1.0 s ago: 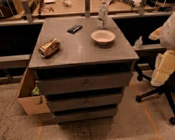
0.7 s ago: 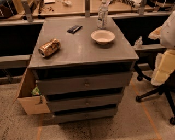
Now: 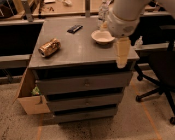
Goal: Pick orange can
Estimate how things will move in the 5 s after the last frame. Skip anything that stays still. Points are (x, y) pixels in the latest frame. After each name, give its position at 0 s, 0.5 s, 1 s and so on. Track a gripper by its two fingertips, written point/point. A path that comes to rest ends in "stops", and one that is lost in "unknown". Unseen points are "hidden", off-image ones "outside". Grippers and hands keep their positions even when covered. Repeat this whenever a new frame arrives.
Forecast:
orange can: (49, 48) (49, 48) (49, 48) (49, 48) (49, 48) (49, 48) (48, 48) (44, 48) stops
robot gripper with yellow fingers: (101, 28)/(121, 67) (76, 30)/(99, 61) (62, 32)/(88, 59) (57, 31)/(81, 56) (52, 30)/(75, 52) (45, 31)/(68, 51) (34, 36)/(58, 54) (34, 43)/(56, 55) (36, 46)/(56, 56) (37, 46)/(56, 56) (38, 47)/(56, 56)

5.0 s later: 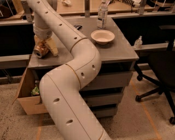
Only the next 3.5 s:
orange can: (44, 48) (44, 49) (44, 49) (44, 45) (43, 33) (43, 23) (47, 13) (50, 7)
robot gripper with yellow fingers: (38, 47)/(56, 56) (39, 47)/(55, 55) (39, 47)/(55, 55) (40, 43)/(53, 52) (40, 32)/(51, 41) (41, 22)/(49, 31) (43, 15)/(50, 24) (45, 10)/(51, 19)

